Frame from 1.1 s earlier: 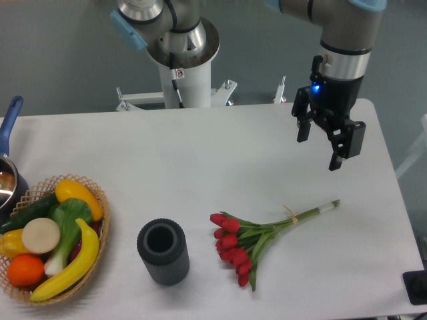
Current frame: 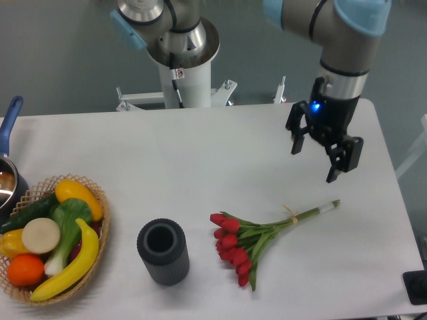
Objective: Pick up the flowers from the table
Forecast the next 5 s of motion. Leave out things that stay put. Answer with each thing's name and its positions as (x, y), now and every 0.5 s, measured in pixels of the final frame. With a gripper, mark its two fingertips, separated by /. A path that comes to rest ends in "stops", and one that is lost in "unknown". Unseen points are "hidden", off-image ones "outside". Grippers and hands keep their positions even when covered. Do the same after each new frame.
gripper: (332, 176)/(300, 151) (304, 208)/(273, 181) (296, 226)/(268, 198) (286, 234)/(261, 206) (281, 240)/(257, 212) (283, 245)/(259, 218) (279, 244)/(255, 217) (276, 246)/(252, 219) (275, 246)/(252, 221) (272, 244)/(254, 224) (270, 243)/(255, 226)

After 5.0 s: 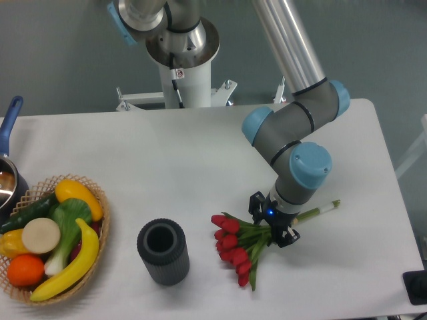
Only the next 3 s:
red tulip bouquet: (258, 237) (258, 238) (259, 238) (258, 236) (253, 228) (256, 207) (272, 183)
gripper: (270, 243)/(255, 226) (269, 241)/(257, 227) (270, 241)/(259, 228) (272, 241)/(260, 228) (269, 233)/(256, 221) (273, 215)/(254, 203) (281, 200)/(260, 187)

